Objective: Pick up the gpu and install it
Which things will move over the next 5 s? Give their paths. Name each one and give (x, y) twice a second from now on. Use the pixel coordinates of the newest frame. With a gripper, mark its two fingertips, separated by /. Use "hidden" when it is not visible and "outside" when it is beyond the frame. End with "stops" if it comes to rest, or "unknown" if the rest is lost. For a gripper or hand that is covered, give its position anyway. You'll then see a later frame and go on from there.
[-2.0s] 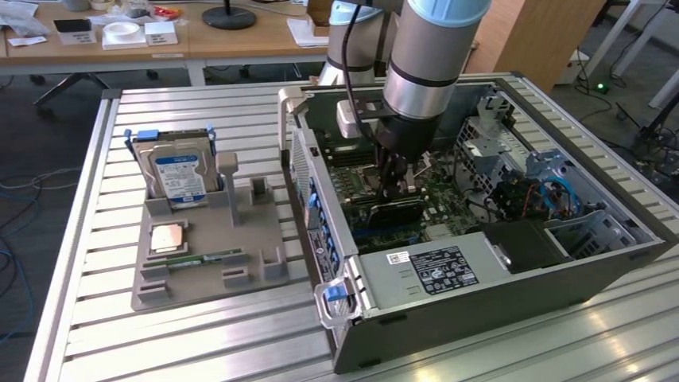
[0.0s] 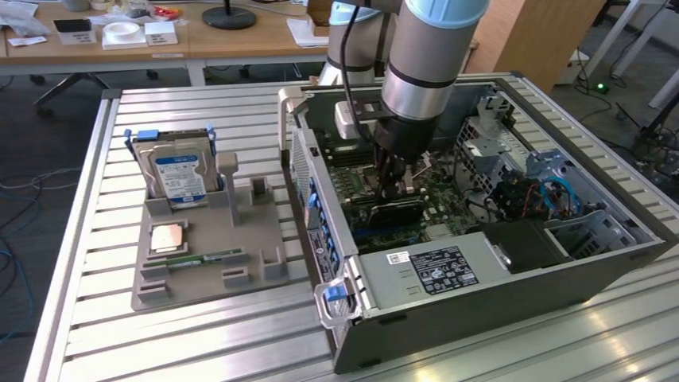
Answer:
gripper: (382, 202)/(382, 202) (380, 202)/(380, 202) (378, 202)/(378, 203) (376, 203)/(376, 203) (373, 203)/(373, 204) (369, 204)/(369, 204) (366, 205)/(366, 205) (363, 205)/(363, 205) stops

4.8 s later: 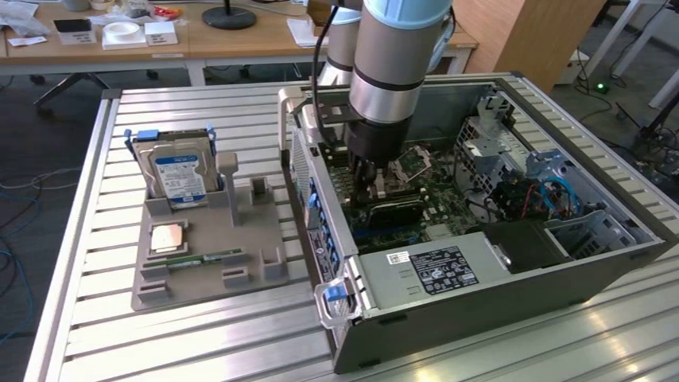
gripper: (358, 206)/(358, 206) (359, 204)/(359, 204) (360, 200)/(360, 200) (360, 200)/(360, 200) (364, 199)/(364, 200) (370, 198)/(370, 199) (376, 197)/(377, 198) (383, 196)/(383, 197) (385, 196)/(385, 196) stops

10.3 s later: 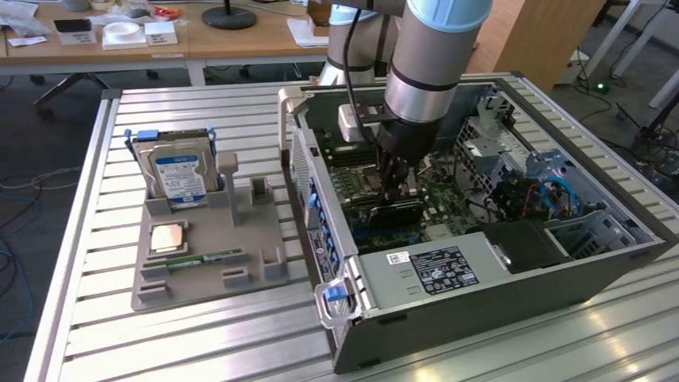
gripper: (384, 204)/(385, 204) (384, 205)/(384, 205) (384, 205)/(384, 205) (383, 206)/(383, 206) (383, 205)/(384, 205) (385, 200)/(385, 201) (386, 194)/(387, 195) (389, 187)/(389, 187) (391, 179)/(391, 180) stops

